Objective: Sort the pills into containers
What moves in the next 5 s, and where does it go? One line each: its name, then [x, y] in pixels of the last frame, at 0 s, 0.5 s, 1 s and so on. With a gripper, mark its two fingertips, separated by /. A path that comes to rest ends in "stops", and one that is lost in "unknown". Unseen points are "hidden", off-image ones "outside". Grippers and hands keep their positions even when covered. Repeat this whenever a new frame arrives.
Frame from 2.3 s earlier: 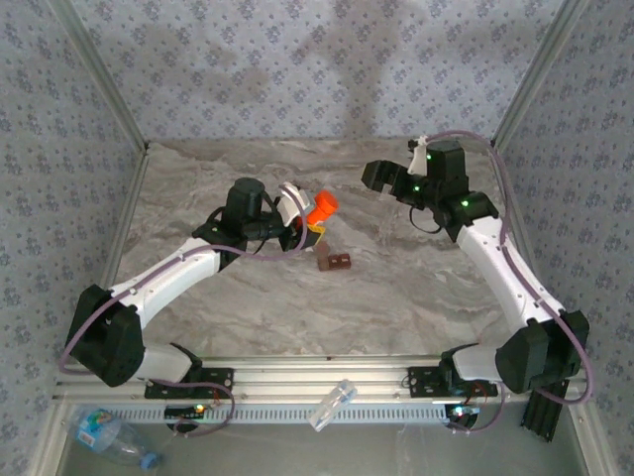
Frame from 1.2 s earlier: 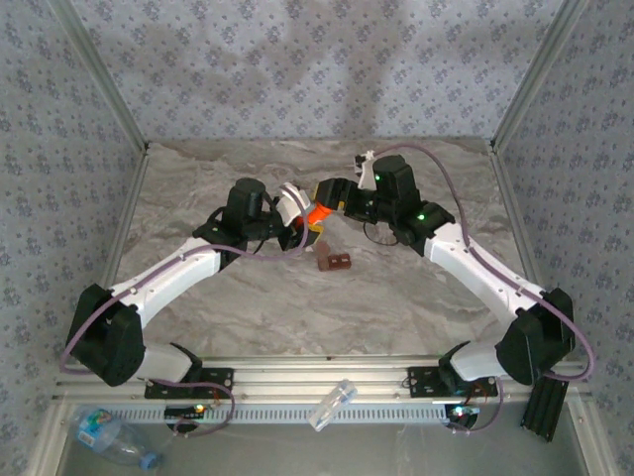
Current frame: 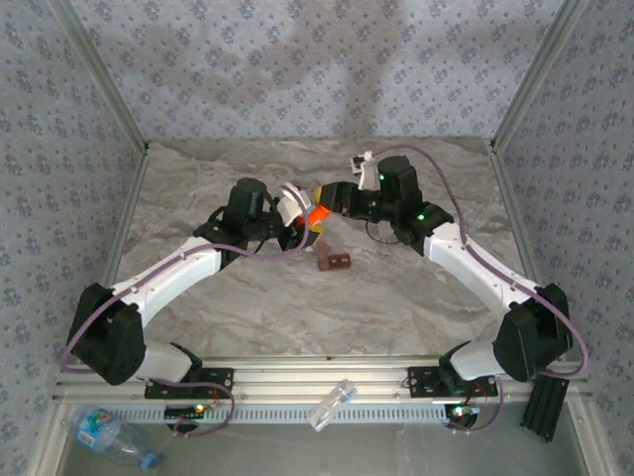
robot's right gripper: [317, 195]/[327, 198] [324, 196]/[335, 194] [332, 188]/[351, 201] [315, 188]/[331, 201] [317, 189]/[326, 195] [324, 197]/[329, 196] [335, 180]/[349, 191] [316, 185]/[332, 198] [317, 191]/[325, 197] [322, 193]/[329, 194] [322, 189]/[330, 191]

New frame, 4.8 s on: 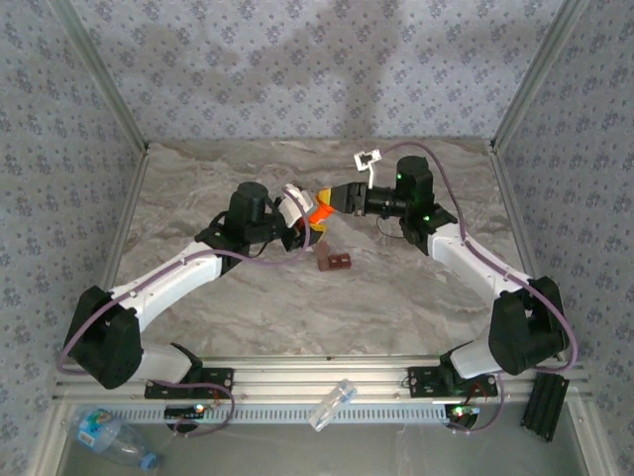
robot's right gripper: [323, 194]/[328, 193] [334, 177]/[346, 187] [322, 187]/[340, 202] [316, 188]/[329, 198] [319, 192]/[328, 196] [324, 187]/[335, 188] [322, 186]/[340, 200] [310, 187]/[327, 200] [314, 190]/[324, 196] [318, 197]/[324, 196] [335, 178]/[349, 188]

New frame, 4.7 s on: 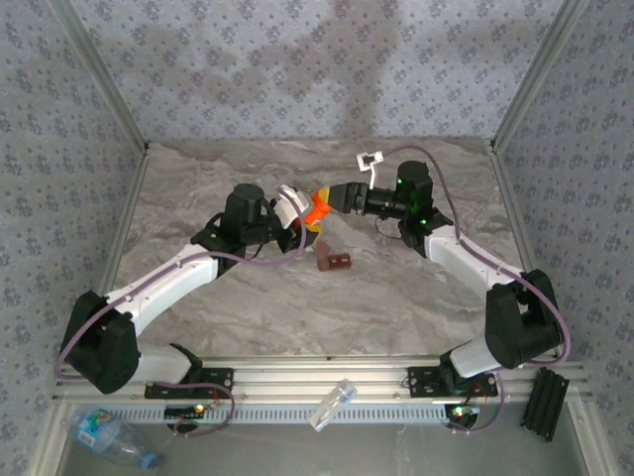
orange pill bottle: [312, 214] [309, 207] [308, 208] [309, 209] [311, 209] [310, 211] [306, 214] [304, 215] [304, 219] [301, 230] [300, 242]
orange bottle cap: [322, 201] [319, 193] [318, 196] [319, 197] [329, 189] [363, 195] hidden hidden [393, 264] stops
robot's left gripper: [310, 211]/[320, 227] [304, 204]/[315, 220] [304, 204]/[316, 220] [304, 204]/[315, 220] [310, 201]/[321, 218] [308, 205]/[319, 222] [301, 213]/[312, 229] [300, 214]/[312, 229] [298, 220]/[310, 235] [295, 226]/[308, 241] [295, 242]/[307, 255]
robot's right gripper: [320, 192]/[330, 192] [338, 180]/[353, 196] [314, 186]/[333, 201] [314, 189]/[323, 197] [325, 186]/[334, 188] [354, 184]/[363, 185] [386, 239]/[399, 243] [392, 259]/[406, 263] [385, 256]/[410, 263] [374, 243]/[404, 250] [357, 248]/[387, 254]

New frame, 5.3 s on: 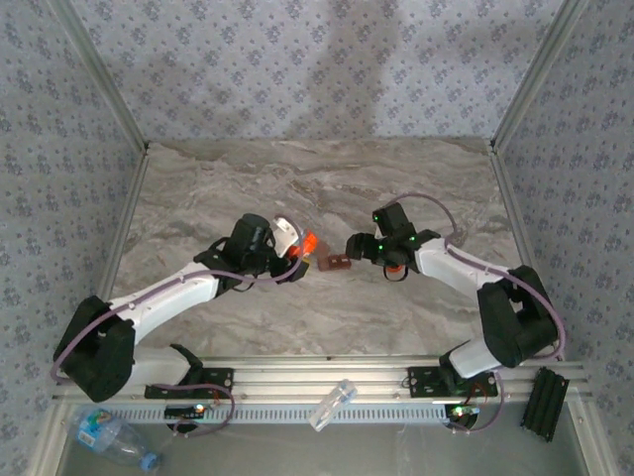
orange pill bottle: [300, 249] [299, 258] [301, 262] [304, 263] stops
robot's left gripper: [296, 251]/[308, 263] [295, 264]/[307, 275] [297, 270]/[309, 281] [299, 270]/[311, 280] [302, 269]/[314, 280] [299, 273]/[311, 283] [300, 270]/[311, 281] stops

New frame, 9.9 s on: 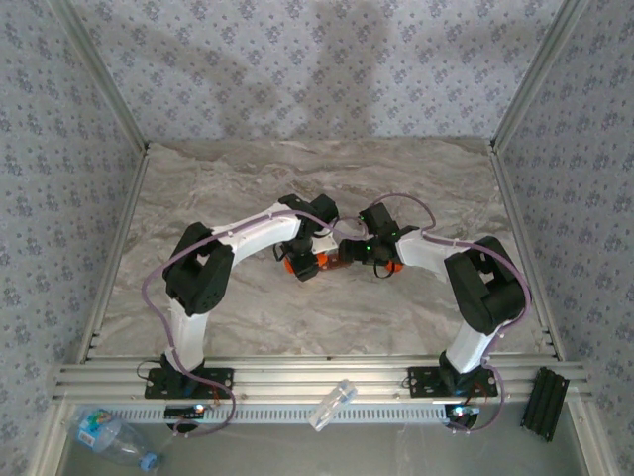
orange pill bottle: [305, 263] [307, 264] [309, 264] [308, 264] [306, 265] [304, 260] [303, 251] [307, 235] [314, 212] [320, 193] [322, 188]
robot's left gripper: [295, 261]/[304, 275] [297, 263]/[306, 277] [298, 258]/[306, 274] [298, 256]/[304, 273] [297, 257]/[304, 274] [293, 258]/[302, 273] [298, 250]/[309, 264] [300, 234]/[313, 247] [312, 213]/[325, 226] [325, 183]/[338, 199] [327, 182]/[340, 198]
robot's right gripper: [343, 255]/[364, 256] [343, 255]/[364, 256] [343, 255]/[364, 256] [343, 255]/[364, 256] [343, 254]/[364, 256] [342, 254]/[363, 256] [339, 253]/[361, 255] [339, 240]/[363, 243] [367, 241]/[396, 243] [382, 253]/[410, 256] [384, 260]/[409, 262]

